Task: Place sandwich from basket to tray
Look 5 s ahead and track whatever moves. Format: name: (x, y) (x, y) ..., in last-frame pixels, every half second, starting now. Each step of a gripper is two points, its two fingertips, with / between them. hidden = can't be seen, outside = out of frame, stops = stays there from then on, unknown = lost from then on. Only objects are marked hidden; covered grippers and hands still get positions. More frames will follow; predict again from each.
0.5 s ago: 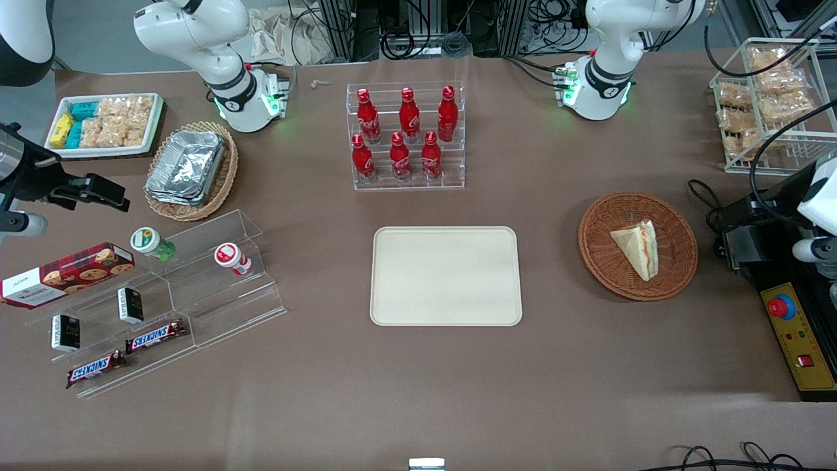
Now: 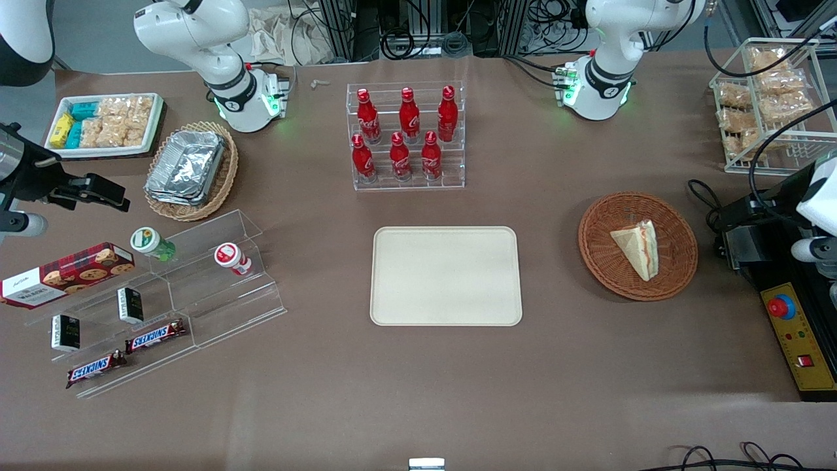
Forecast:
triangular sandwich: (637, 249) (637, 249) (637, 249) (637, 249) (637, 249) (637, 249) (637, 249) (637, 249) (643, 250) (680, 245) (691, 242)
gripper: (724, 228)/(780, 224) (712, 220)/(765, 216) (683, 219)/(729, 213) (659, 224)/(699, 216) (640, 237)/(676, 224) (630, 239)/(664, 226) (627, 241)/(658, 230) (634, 239)/(647, 234) (645, 236)/(649, 235) (686, 229)/(691, 227) (700, 221)/(706, 220)

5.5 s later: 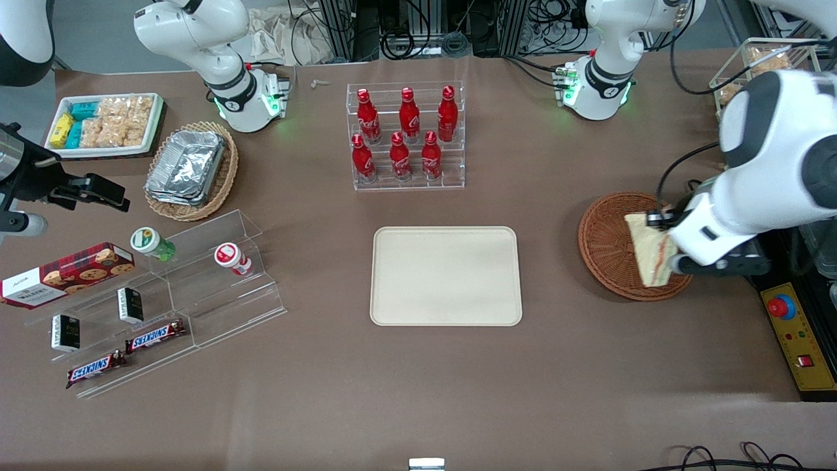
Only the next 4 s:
triangular sandwich: (651, 249) (577, 254) (526, 263) hidden hidden hidden (501, 276) stops
gripper: (658, 228)/(664, 228) (585, 235)/(591, 235) (537, 248)/(542, 248) (518, 253)/(523, 254) (510, 261)/(515, 261) (500, 262)/(515, 262) (508, 268)/(546, 265) (599, 263)/(645, 257) (706, 242)/(761, 242)

